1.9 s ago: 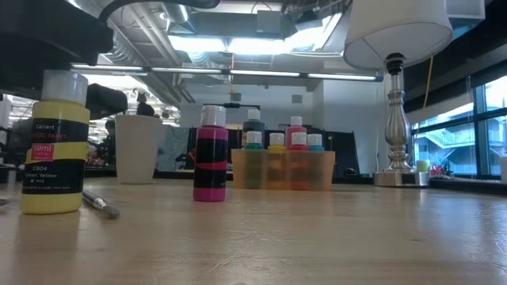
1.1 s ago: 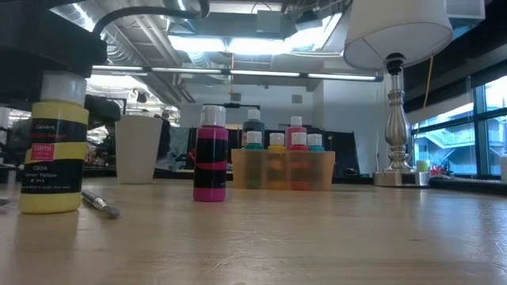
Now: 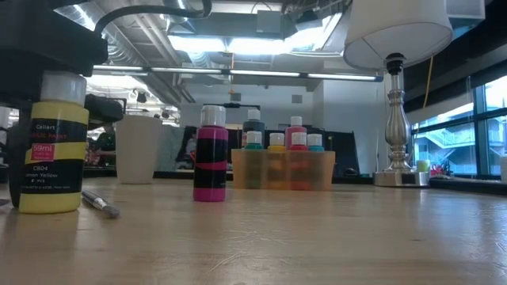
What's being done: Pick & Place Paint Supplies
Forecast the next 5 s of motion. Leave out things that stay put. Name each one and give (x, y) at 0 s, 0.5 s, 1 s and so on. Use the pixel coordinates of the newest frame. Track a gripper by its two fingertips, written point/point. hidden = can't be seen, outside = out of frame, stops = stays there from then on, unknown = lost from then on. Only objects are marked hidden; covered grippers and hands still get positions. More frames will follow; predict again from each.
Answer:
yellow paint bottle: (54, 144) (55, 144) (43, 143) stops
black-handled paintbrush: (2, 202) hidden hidden hidden hidden hidden (54, 7) hidden (127, 16) (134, 36) (140, 67)
robot's left gripper: (10, 217)/outside outside outside outside outside (15, 77)/(15, 77) outside outside outside (140, 10)/(140, 10) (145, 40)/(145, 40)

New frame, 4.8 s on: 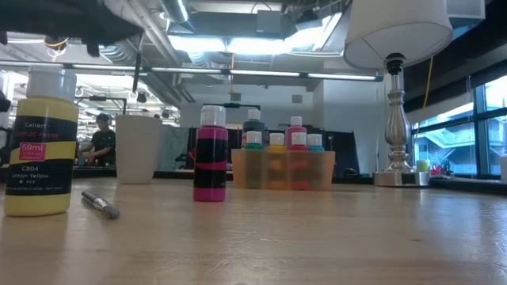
black-handled paintbrush: (139, 60) (142, 80) (143, 94) (142, 95) (142, 96) hidden hidden hidden hidden hidden hidden
robot's left gripper: (144, 30)/(144, 30) (147, 53)/(147, 53) (148, 67)/(148, 67) (150, 72)/(150, 72) (148, 79)/(149, 77) (147, 62)/(149, 55) outside outside outside outside outside

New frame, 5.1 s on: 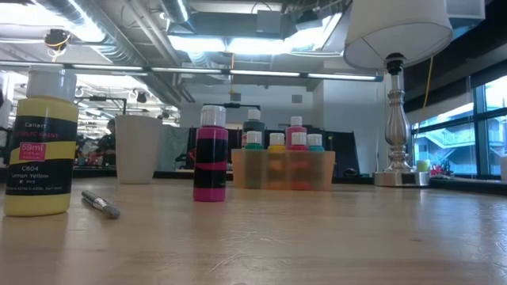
robot's left gripper: outside outside outside outside outside outside outside outside outside outside (14, 146)/outside

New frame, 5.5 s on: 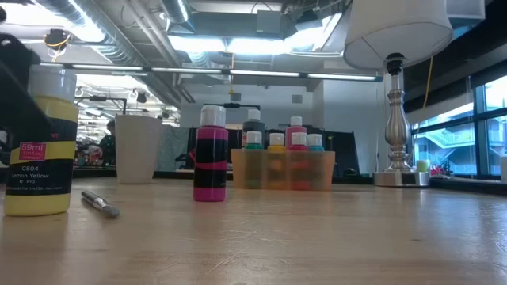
yellow paint bottle: (43, 142) (43, 142) (43, 142) (34, 128) (25, 55) hidden hidden hidden hidden hidden hidden
robot's left gripper: (68, 136)/(48, 135) (68, 148)/(51, 146) (80, 151)/(67, 151) (71, 160)/(60, 162) (47, 115)/(30, 105) outside outside outside outside outside outside

